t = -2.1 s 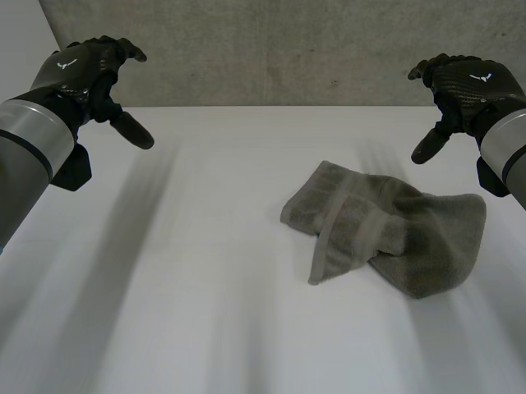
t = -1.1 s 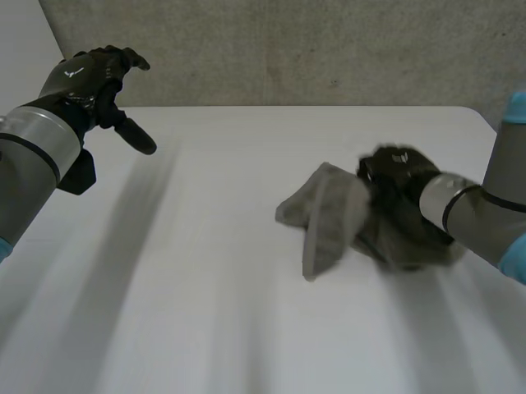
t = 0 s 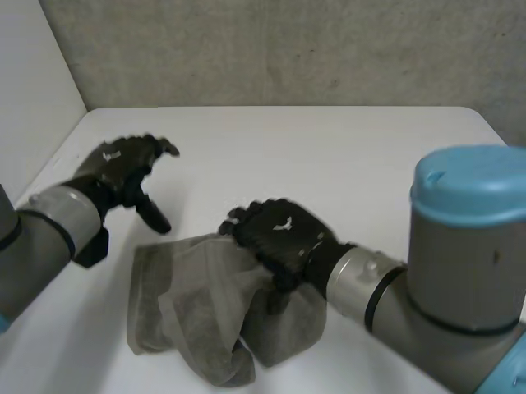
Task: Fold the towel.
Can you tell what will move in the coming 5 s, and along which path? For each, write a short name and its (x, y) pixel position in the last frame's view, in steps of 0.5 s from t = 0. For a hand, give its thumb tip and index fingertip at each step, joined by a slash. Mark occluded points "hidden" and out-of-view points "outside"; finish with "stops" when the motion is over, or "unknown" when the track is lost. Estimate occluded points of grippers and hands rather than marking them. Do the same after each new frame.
grey towel: (224, 302) (228, 297) (323, 250) (372, 236) (373, 237) (343, 227) (304, 218) (316, 239) (314, 241) (316, 240) (322, 238)
left hand: (167, 230)/(178, 154) (141, 300)/(159, 225) (189, 291)/(212, 214) (258, 277)/(284, 208) (307, 257)/(325, 219) (249, 220)/(260, 200) (154, 192)/(162, 164) (164, 239)/(176, 173) (198, 278)/(224, 205) (225, 309)/(245, 240) (235, 282)/(249, 231)
right hand: (273, 310)/(221, 231) (245, 328)/(198, 269) (359, 235)/(341, 197) (394, 238)/(379, 188) (391, 235)/(372, 193) (417, 207)/(403, 177) (446, 183)/(440, 149) (431, 222)/(408, 155) (395, 253)/(355, 195) (412, 239)/(385, 208) (429, 237)/(406, 212)

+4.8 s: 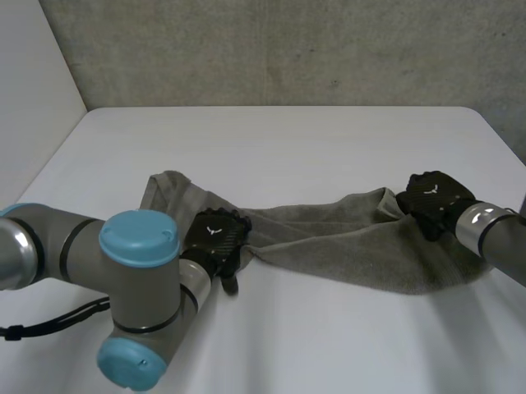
grey towel: (321, 238) (324, 238) (324, 235) (313, 241) (304, 247) (302, 247) (302, 248) (296, 223) (275, 124) (271, 178) (269, 209)
left hand: (233, 291)/(248, 231) (238, 268)/(249, 230) (210, 232)/(221, 211) (184, 259)/(200, 227) (189, 298)/(206, 249) (209, 300)/(222, 252) (202, 271)/(211, 248) (189, 241)/(199, 216) (155, 104)/(161, 82) (156, 192)/(165, 170) (150, 245)/(159, 224)
right hand: (427, 236)/(404, 210) (431, 238)/(411, 215) (435, 220)/(414, 196) (430, 227)/(406, 202) (419, 239)/(397, 213) (408, 250)/(389, 220) (412, 249)/(392, 222) (421, 198)/(403, 183) (439, 34)/(424, 24) (416, 155)/(400, 141) (413, 224)/(397, 208)

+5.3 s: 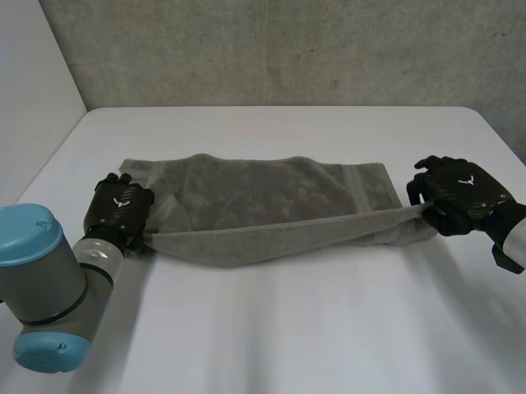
grey towel: (268, 208) (267, 198) (268, 197) (278, 231) (274, 230) (271, 226) (267, 227) (264, 227) (278, 229) (362, 241) (302, 242)
left hand: (140, 245)/(148, 226) (104, 215)/(114, 192) (83, 195)/(95, 171) (122, 218)/(135, 199) (141, 204)/(152, 188) (142, 194)/(155, 168) (135, 186)/(155, 122) (134, 220)/(155, 156) (132, 246)/(154, 181) (127, 243)/(147, 176) (131, 241)/(154, 173)
right hand: (427, 218)/(415, 203) (456, 181)/(444, 164) (474, 160)/(461, 142) (446, 200)/(430, 182) (421, 195)/(405, 176) (418, 190)/(401, 161) (432, 175)/(411, 114) (433, 215)/(417, 177) (449, 236)/(437, 217) (524, 184)/(519, 161) (225, 264)/(205, 245)

